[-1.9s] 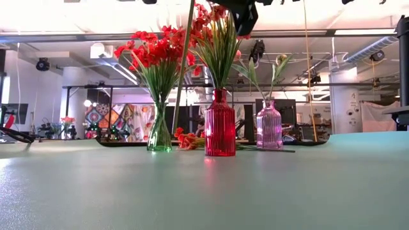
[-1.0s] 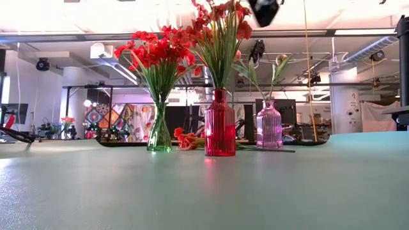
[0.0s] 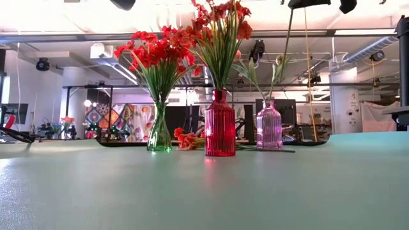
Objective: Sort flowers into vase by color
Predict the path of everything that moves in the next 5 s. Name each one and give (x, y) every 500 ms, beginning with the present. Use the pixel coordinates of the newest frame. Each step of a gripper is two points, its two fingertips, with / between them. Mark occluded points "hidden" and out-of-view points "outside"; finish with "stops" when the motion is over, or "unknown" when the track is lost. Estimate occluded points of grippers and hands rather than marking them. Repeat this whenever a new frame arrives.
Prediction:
pink tulip: (287, 42) (280, 45) (275, 49) (273, 51) (273, 51) (273, 51) (276, 51) (276, 51) (272, 51) (272, 55) (274, 61)
robot's left gripper: outside outside outside outside outside stops
robot's right gripper: (290, 5)/(291, 6) (281, 18)/(282, 19) (274, 27)/(275, 27) (273, 27)/(274, 28) (273, 28)/(274, 28) (273, 28)/(274, 28) (272, 28)/(275, 29) (273, 28)/(273, 28) (271, 22)/(271, 22) (270, 28)/(272, 28) (268, 30)/(277, 32)

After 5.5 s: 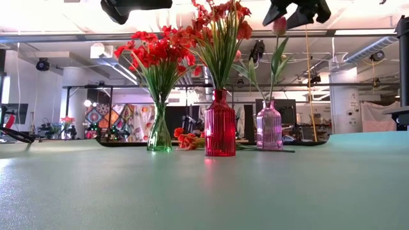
red flower bunch: (222, 142) (222, 142) (222, 142) (222, 142) (222, 142) (222, 142) (222, 142) (223, 143) (225, 143) (231, 143) (245, 144)
robot's left gripper: (170, 2)/outside (170, 2)/outside (170, 2)/outside (170, 3)/outside (170, 3)/outside (165, 18)/(161, 8) (163, 27)/(161, 19) stops
robot's right gripper: (265, 24)/(280, 29) outside/(280, 3) outside (323, 33)/(324, 47) (286, 112)/(292, 114) (280, 131)/(284, 128) (284, 146)/(289, 142) (284, 154)/(288, 152) (286, 154)/(286, 154) (305, 149)/(305, 149) (337, 152)/(337, 152)

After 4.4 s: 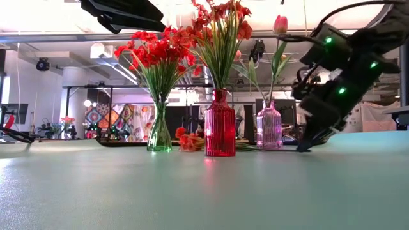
red flower bunch: (228, 143) (244, 144) (250, 144) (252, 145) (252, 145) (252, 145) (252, 145) (256, 141) (261, 136) (282, 122) (313, 86)
robot's left gripper: (163, 27)/(161, 19) (164, 26)/(162, 18) (164, 27)/(163, 19) (165, 28)/(163, 20) (165, 28)/(163, 21) (165, 28)/(164, 20) (165, 28)/(164, 20) (165, 29)/(164, 22) (166, 29)/(165, 21) (166, 28)/(166, 19) outside
robot's right gripper: (299, 149)/(299, 149) (333, 151)/(333, 151) (346, 154)/(346, 154) (355, 155)/(356, 157) (356, 142)/(362, 146) (296, 119)/(302, 124) (267, 146)/(272, 144) (270, 153)/(275, 149) (272, 148)/(273, 147) (299, 123)/(300, 123) (366, 85)/(366, 86)

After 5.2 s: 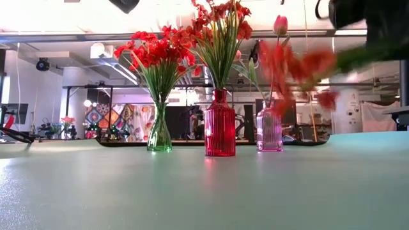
red flower bunch: (326, 67) hidden hidden (240, 2) (240, 5) (175, 8) (182, 16) (181, 14) (210, 6) (230, 13) (229, 15)
robot's left gripper: outside outside outside outside outside outside outside outside outside (178, 23)/(180, 15) (173, 57)/(179, 47)
robot's right gripper: (394, 45)/(394, 48) outside outside outside outside outside outside outside outside outside outside

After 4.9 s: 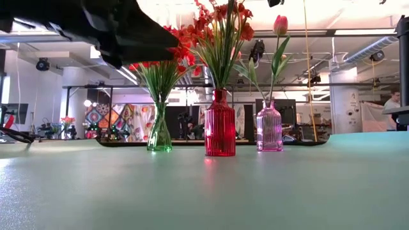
red flower bunch: (230, 14) (227, 17) (226, 18) (225, 19) (224, 21) (223, 22) (223, 24) (223, 25) stops
robot's left gripper: (173, 54)/(177, 43) (183, 74)/(196, 67) (206, 90)/(223, 86) (215, 94)/(233, 89) (217, 95)/(233, 90) (217, 96)/(233, 91) (216, 96)/(232, 92) (217, 96)/(232, 92) (220, 95)/(228, 93) stops
robot's right gripper: outside outside outside outside outside (217, 2)/(217, 3) (217, 13)/(218, 13) (217, 13)/(218, 13) (217, 13)/(218, 14) (218, 17)/(218, 18) (218, 19)/(218, 19)

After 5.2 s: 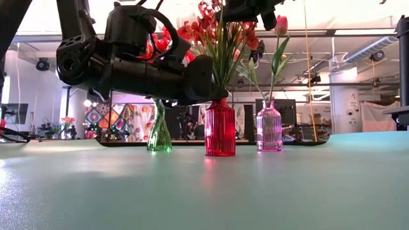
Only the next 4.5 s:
robot's right gripper: (218, 20)/(219, 20) (214, 27)/(214, 27) (212, 27)/(214, 29) (216, 13)/(221, 20) (218, 12)/(221, 15) (220, 16)/(221, 16) (222, 22)/(222, 23) (219, 26)/(220, 26) (221, 14)/(226, 21) (221, 1)/(225, 7)

